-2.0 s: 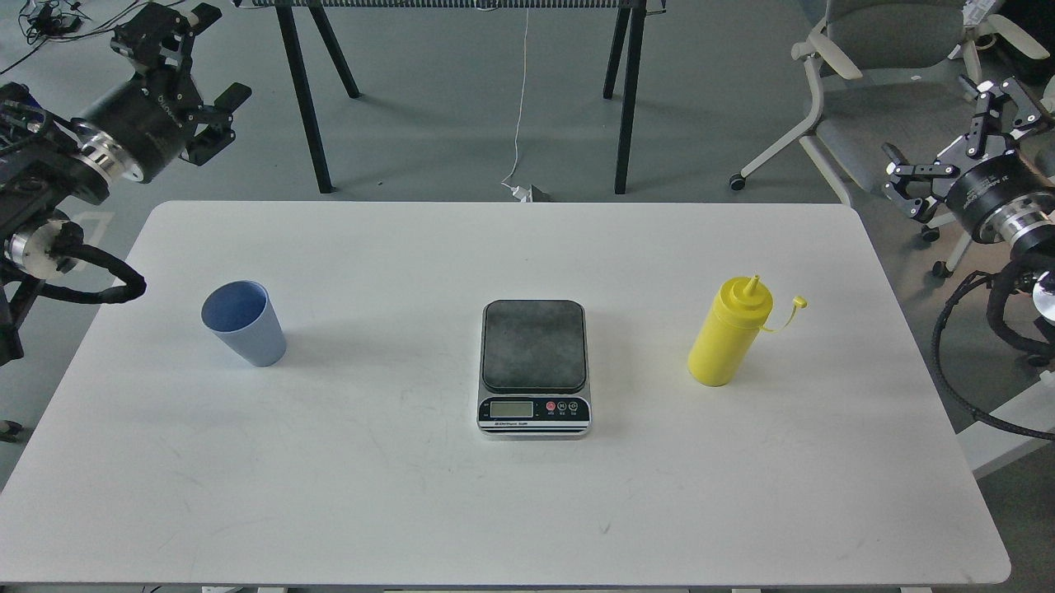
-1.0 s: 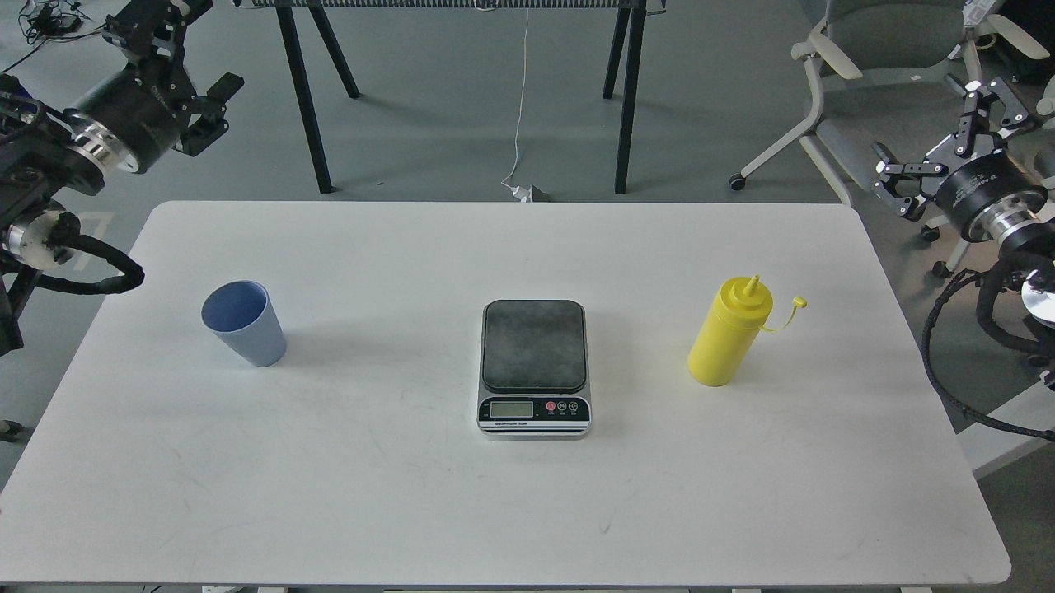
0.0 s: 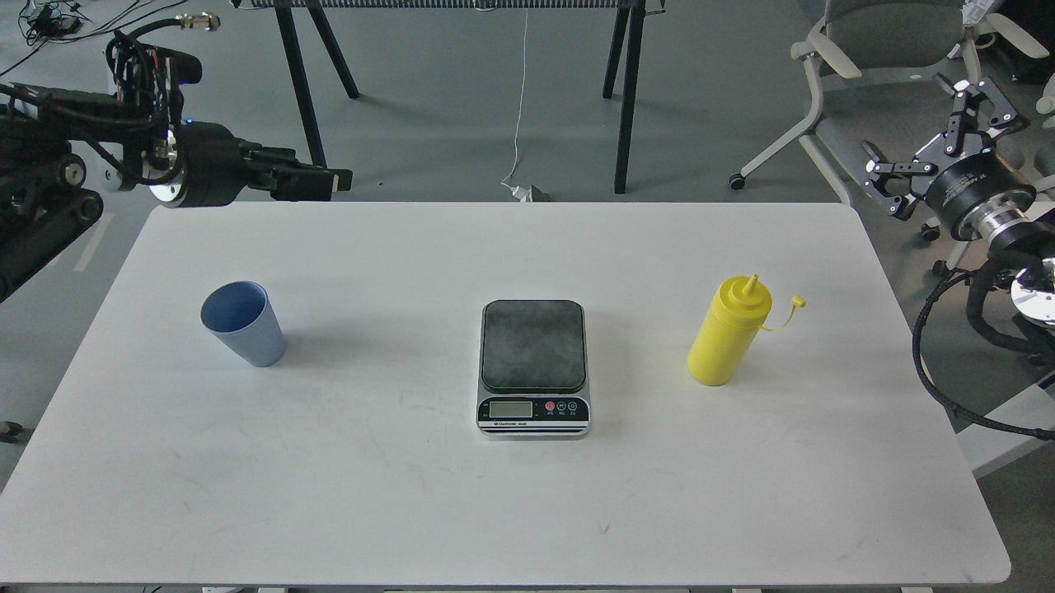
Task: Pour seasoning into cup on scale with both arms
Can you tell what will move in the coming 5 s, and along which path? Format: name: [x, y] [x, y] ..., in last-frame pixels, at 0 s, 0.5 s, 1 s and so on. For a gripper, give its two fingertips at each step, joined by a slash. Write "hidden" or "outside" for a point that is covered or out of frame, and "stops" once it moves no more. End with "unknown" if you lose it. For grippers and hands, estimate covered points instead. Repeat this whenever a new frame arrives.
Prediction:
robot's left gripper: [350, 172]/[297, 151] [275, 262]/[224, 226] [266, 277]/[214, 241] [252, 294]/[199, 258] [268, 258]/[212, 229] [256, 278]/[201, 247] [240, 288]/[187, 256] [245, 295]/[193, 262] [242, 313]/[197, 284] [238, 309]/[207, 288] [233, 306]/[212, 293]
robot's right gripper: [938, 77]/[869, 138] [935, 80]/[866, 140] [930, 81]/[862, 141] [929, 84]/[861, 144] [921, 87]/[854, 146] [921, 87]/[854, 146] [920, 90]/[854, 149] [920, 92]/[854, 150] stops

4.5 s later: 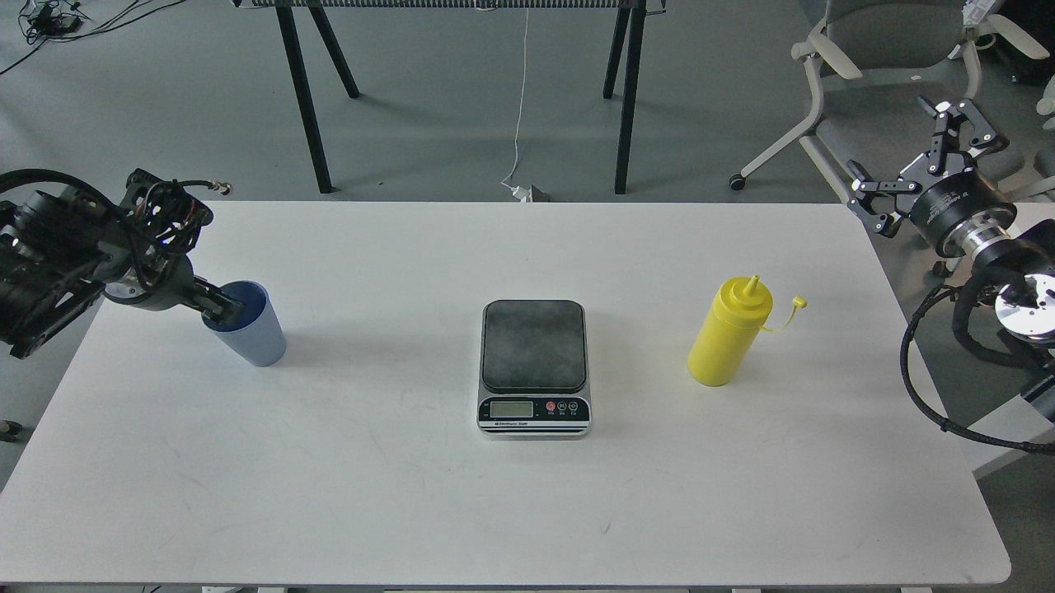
blue cup: [244, 323] [245, 323] [245, 324] [246, 326] [249, 322] [258, 307] [327, 259] [475, 249] [551, 302] [552, 313] [540, 319]
robot's left gripper: [238, 308]/[207, 289] [232, 306]/[213, 293] [224, 308]/[217, 303] [223, 308]/[219, 305] [228, 300]/[227, 300] [238, 289]/[237, 288] [307, 238]/[307, 238] [461, 217]/[461, 217] [545, 271]/[545, 270] [548, 288]/[547, 287] [532, 292]/[531, 291]

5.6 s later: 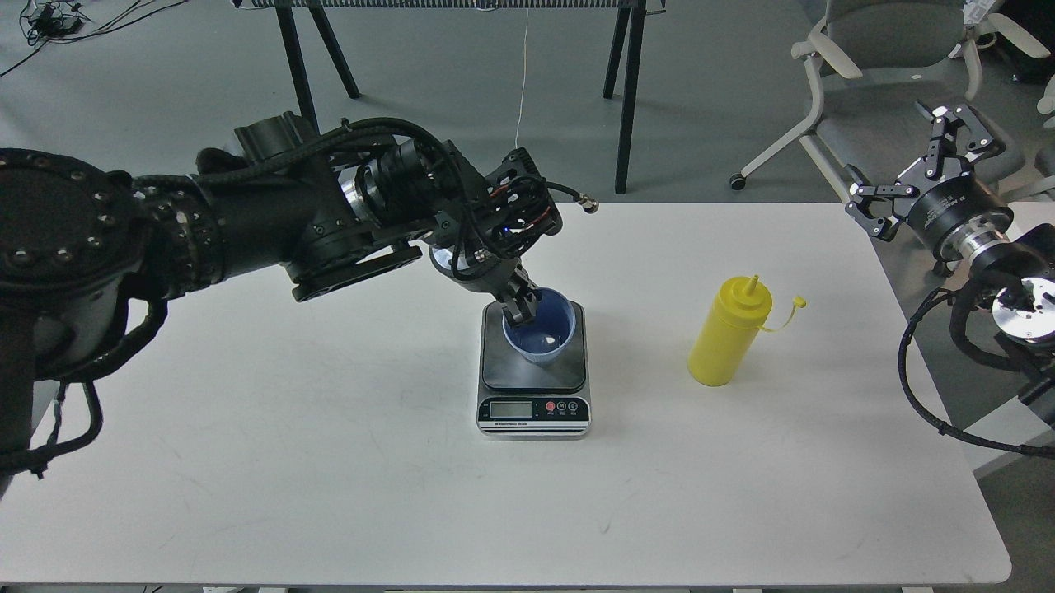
robot's left gripper: [534, 299]/[533, 296] [530, 307]/[527, 301] [533, 312]/[526, 296] [531, 303]/[524, 284] [538, 300]/[526, 275] [548, 290]/[534, 263] [576, 181]/[543, 154] outside outside/[274, 13] [246, 6]/[238, 66] [257, 10]/[249, 70]
robot's right gripper: [917, 104]/[852, 161] [917, 105]/[852, 162] [915, 106]/[851, 163] [915, 110]/[851, 167] [913, 110]/[849, 167] [912, 102]/[847, 159] [915, 81]/[848, 140] [982, 63]/[898, 118] [1040, 124]/[943, 159] [996, 250]/[910, 276] [930, 356]/[857, 389]

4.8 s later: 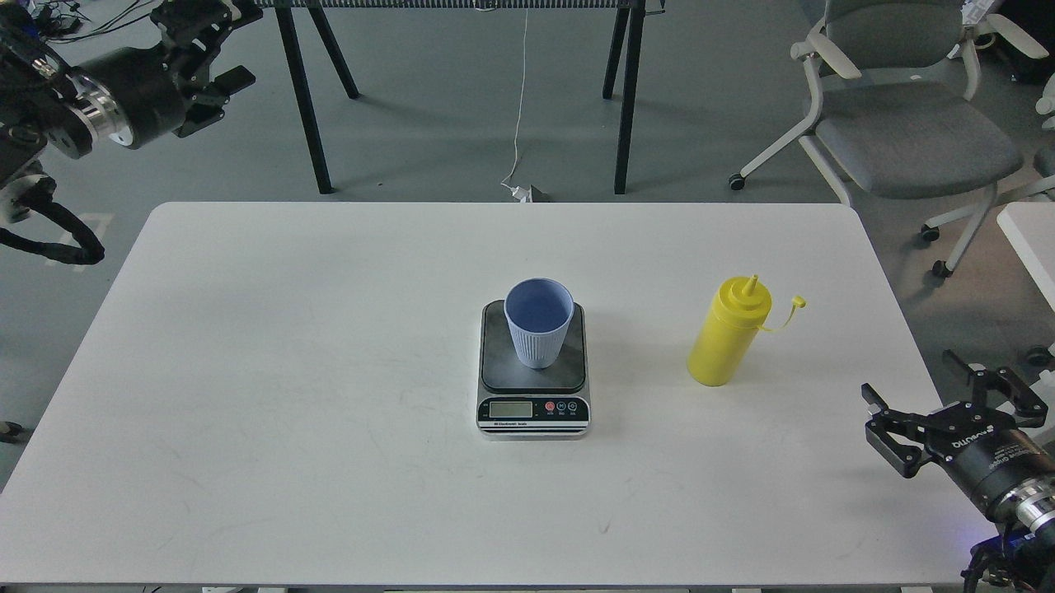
yellow squeeze bottle: [730, 331] [730, 331] [730, 331] [730, 331] [730, 331] [730, 331] [731, 330] [731, 327] [720, 329] [721, 312] [734, 209]
robot's left gripper: [250, 9]/[243, 69] [260, 15]/[252, 74] [260, 23]/[252, 82] [258, 36]/[249, 94] [260, 38]/[251, 96] [260, 40]/[251, 98] [261, 49]/[252, 106] [262, 49]/[253, 107] stops
robot's right gripper: [951, 348]/[874, 375] [880, 352]/[810, 387] [841, 323]/[774, 355] [799, 331]/[735, 363] [787, 312]/[725, 345] [766, 311]/[705, 342] [766, 305]/[705, 336] [756, 294]/[698, 323] [726, 301]/[697, 317] [713, 296]/[695, 307] [737, 171]/[718, 188]

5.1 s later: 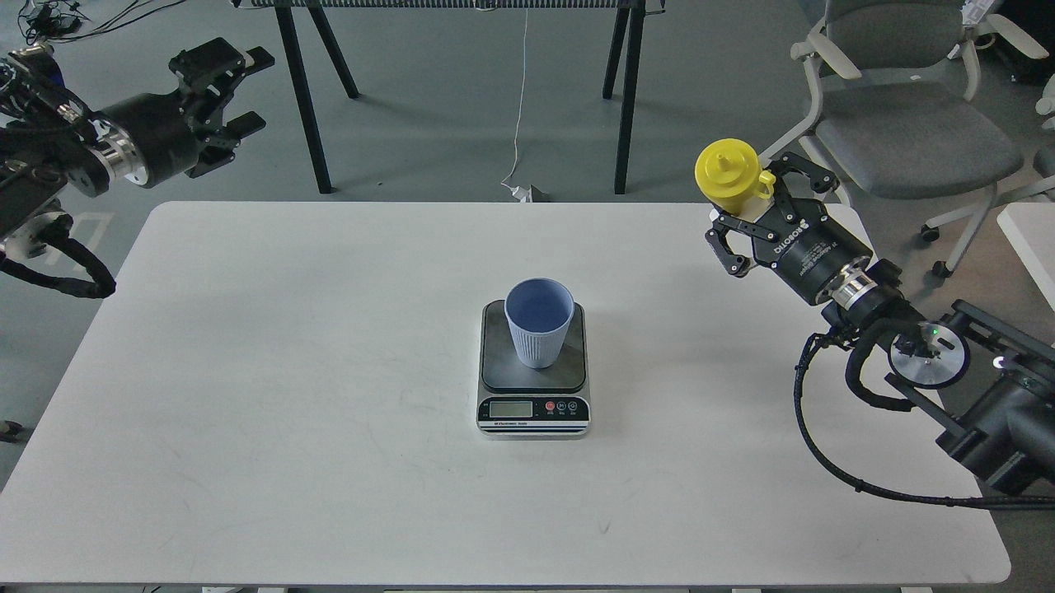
yellow squeeze bottle: [737, 186] [694, 132] [637, 165] [597, 166] [576, 173] [555, 183] [552, 177] [555, 175] [557, 175] [540, 144] [562, 88]
robot's right gripper: [718, 150]/[701, 170] [680, 108]/[672, 132] [612, 152]/[615, 172] [569, 166]/[580, 181] [550, 188]/[566, 197] [530, 191]/[548, 196] [528, 202]/[547, 204] [532, 196]/[551, 197] [533, 196]/[553, 197] [520, 166]/[540, 168] [519, 91]/[531, 109]

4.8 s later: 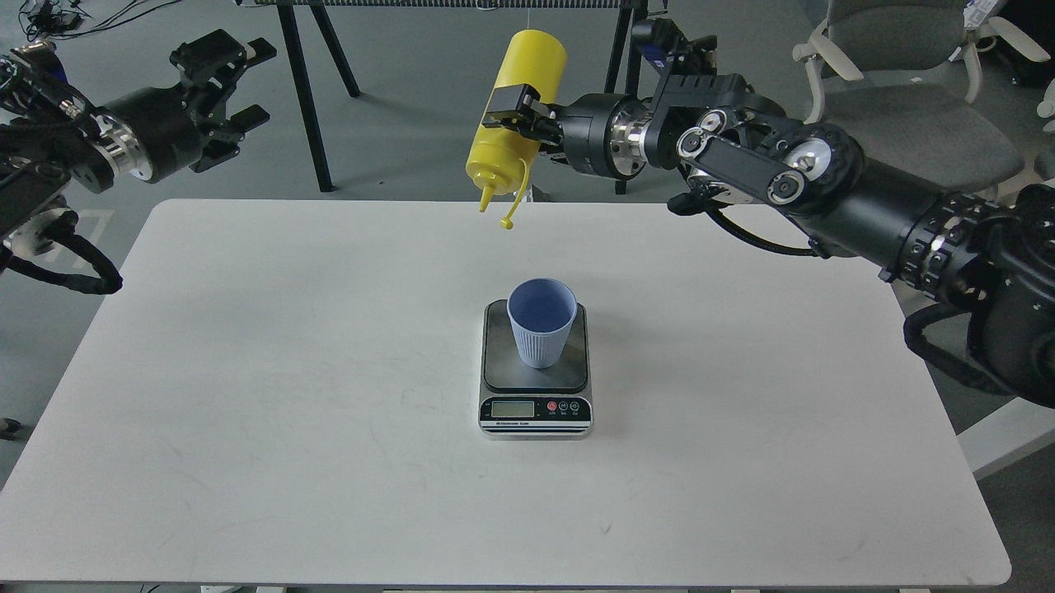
yellow squeeze bottle: [516, 112] [639, 48] [755, 120] [802, 207] [779, 298] [759, 329] [745, 333] [742, 331] [745, 339] [747, 343] [751, 345]
robot's left gripper: [267, 48]/[261, 107] [273, 51]/[265, 110] [276, 65]/[267, 121] [275, 70]/[266, 126] [278, 79]/[266, 134] [279, 82]/[267, 136] [279, 83]/[267, 137] [280, 82]/[268, 136] [281, 83]/[268, 137] [283, 91]/[270, 144] [288, 97]/[274, 149]
robot's right gripper: [487, 121]/[503, 134] [623, 20]/[621, 48] [792, 36]/[768, 62] [811, 191]/[784, 203] [785, 278]/[760, 285] [758, 305]/[734, 310] [757, 306]/[725, 313] [773, 306]/[709, 322] [771, 314]/[704, 332] [774, 330]/[707, 347] [801, 334]/[733, 351]

